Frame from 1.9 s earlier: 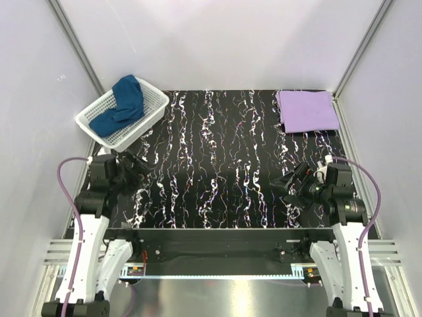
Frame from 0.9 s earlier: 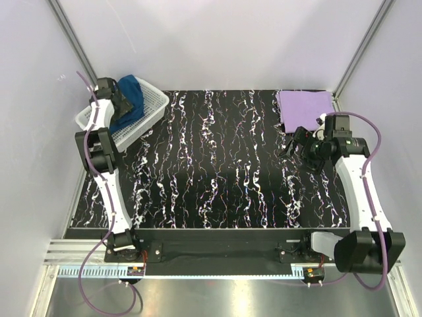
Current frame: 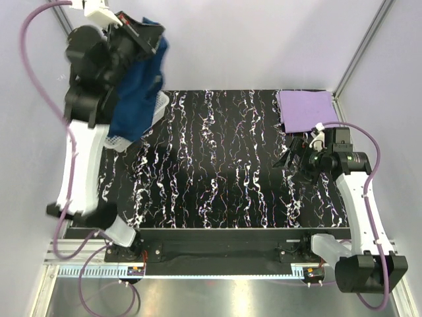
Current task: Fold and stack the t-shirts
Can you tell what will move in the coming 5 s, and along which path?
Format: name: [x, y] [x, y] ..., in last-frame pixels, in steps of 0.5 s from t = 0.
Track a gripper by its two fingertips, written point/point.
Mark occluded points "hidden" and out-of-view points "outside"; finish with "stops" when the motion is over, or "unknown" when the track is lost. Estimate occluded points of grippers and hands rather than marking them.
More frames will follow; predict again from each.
blue t-shirt: [133, 89] [190, 163] [224, 209] [227, 207] [226, 186] [234, 178] [224, 192] [220, 195] stops
robot's left gripper: [154, 25]/[154, 25] [153, 136]/[173, 130] [164, 185]/[177, 180] [161, 193]/[179, 185] [156, 186]/[176, 178] [162, 133]/[180, 142] [150, 151]/[170, 158] [155, 169]/[174, 172] [160, 183]/[177, 183] [163, 199]/[176, 197] [201, 205]/[218, 210]
robot's right gripper: [273, 167]/[290, 178] [263, 177]/[279, 187] [238, 209]/[250, 212] [233, 215]/[240, 215] [229, 169]/[229, 169] [234, 140]/[234, 140] [220, 136]/[223, 137] [221, 175]/[226, 175] [214, 240]/[223, 237] [226, 214]/[240, 214] [256, 192]/[275, 199]

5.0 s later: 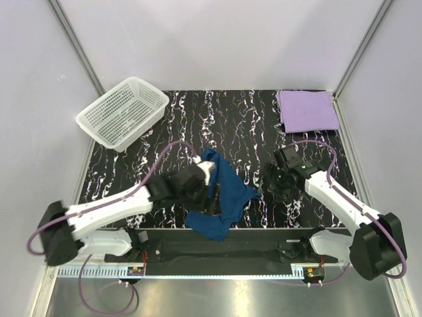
blue t-shirt: [220, 195] [220, 195] [220, 195] [220, 195] [200, 179] [189, 165] [179, 151] [220, 166] [239, 173] stops
robot's left gripper: [203, 206]/[221, 211] [217, 214]/[235, 220] [225, 208]/[231, 209] [222, 191]/[222, 191] [156, 136]/[156, 136] [62, 98]/[62, 98] [194, 65]/[194, 65] [207, 102]/[227, 108] [172, 148]/[188, 151] [175, 182]/[187, 183] [186, 167]/[186, 167]
robot's right gripper: [257, 193]/[275, 200] [251, 192]/[264, 200] [254, 195]/[256, 196] [253, 185]/[253, 185] [216, 167]/[216, 167] [153, 166]/[153, 166] [221, 142]/[221, 142] [270, 159]/[275, 163] [262, 171]/[277, 179] [256, 185]/[269, 191] [256, 187]/[268, 193]

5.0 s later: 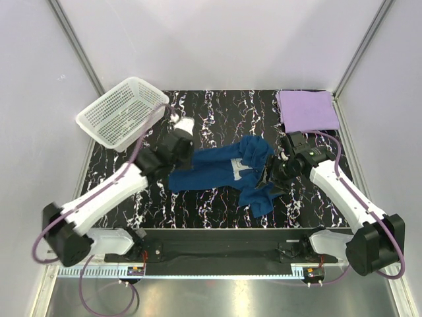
blue t-shirt: [237, 172] [221, 165] [222, 166] [222, 166] [222, 163] [216, 161] [221, 158] stops
robot's left gripper: [188, 158]/[188, 158] [164, 99]/[181, 101] [153, 163]/[173, 164] [158, 186]/[178, 182] [167, 176]/[168, 176] [153, 149]/[153, 149] [154, 152]/[158, 151] [153, 147]/[167, 144] [159, 157]/[164, 155] [157, 155]/[163, 152] [159, 153]/[160, 153]
robot's right gripper: [256, 187]/[268, 193] [254, 186]/[266, 193] [258, 210]/[271, 218] [254, 213]/[262, 220] [259, 205]/[259, 205] [275, 161]/[275, 161] [291, 146]/[291, 146] [291, 139]/[291, 139] [289, 143]/[289, 143] stops

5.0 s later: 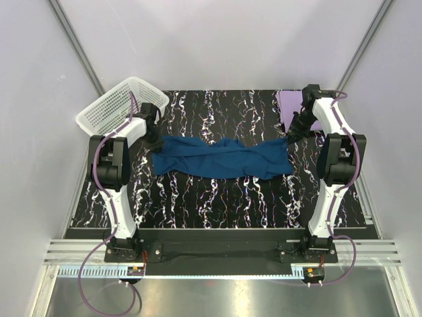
blue t-shirt: [222, 158] [222, 158] [222, 158] [222, 158] [222, 158] [222, 158] [223, 156] [227, 129] [217, 161] [216, 166] [216, 166]
robot's left gripper: [159, 153]/[159, 153] [156, 149]/[156, 149] [160, 151]/[160, 151] [160, 155]/[160, 155] [160, 154]/[160, 154] [160, 154]/[160, 154] [160, 145]/[160, 145] [148, 126]/[148, 126] [155, 192]/[155, 192] [156, 209]/[165, 201] [159, 209]/[164, 205]
robot's right gripper: [287, 144]/[287, 144] [280, 143]/[283, 145] [278, 141]/[287, 147] [283, 134]/[292, 138] [281, 135]/[289, 138] [282, 136]/[284, 138] [287, 123]/[287, 123] [318, 81]/[318, 81] [299, 161]/[299, 161] [298, 165]/[298, 165] [297, 165]/[297, 165]

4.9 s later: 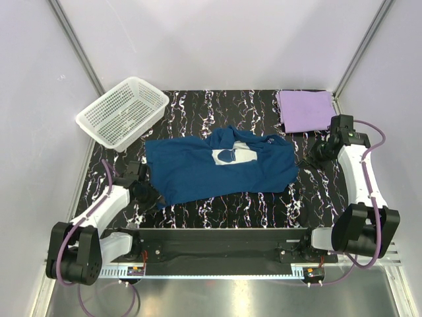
blue t-shirt: [216, 166] [216, 165] [221, 146] [212, 93] [217, 53] [230, 99] [234, 175] [224, 174] [204, 109] [205, 106] [210, 171]
robot's left gripper: [159, 210]/[164, 204] [160, 204]/[160, 204] [151, 122]/[151, 122] [133, 37]/[133, 37] [103, 9]/[103, 9] [104, 56]/[104, 56] [55, 122]/[55, 122] [62, 108]/[62, 108] [81, 58]/[81, 58] [34, 71]/[34, 71] outside
robot's right gripper: [297, 165]/[297, 165] [297, 166]/[297, 166] [304, 106]/[304, 106] [311, 43]/[311, 43] outside [380, 25]/[380, 25] outside outside [376, 25]/[376, 25] [410, 32]/[410, 32] outside

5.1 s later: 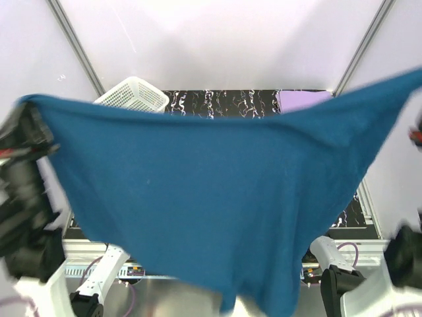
blue t-shirt: [211, 187] [216, 185] [217, 158] [210, 121] [193, 137] [211, 180] [206, 184] [206, 174] [199, 127] [204, 89] [200, 125]
robot's left gripper: [27, 96]/[27, 96] [134, 148]/[134, 148] [134, 113]/[134, 113] [94, 91]/[94, 91] outside [62, 106]/[62, 106] [129, 151]/[129, 151] [134, 139]/[134, 139] [95, 90]/[95, 90] [53, 72]/[53, 72] [12, 37]/[12, 37]
robot's right gripper: outside [312, 121]/[312, 121] [307, 89]/[307, 89] [336, 51]/[336, 51] [408, 61]/[408, 61] [384, 57]/[384, 57] [297, 126]/[297, 126] [292, 104]/[292, 104] [311, 53]/[311, 53] [369, 15]/[369, 15] outside

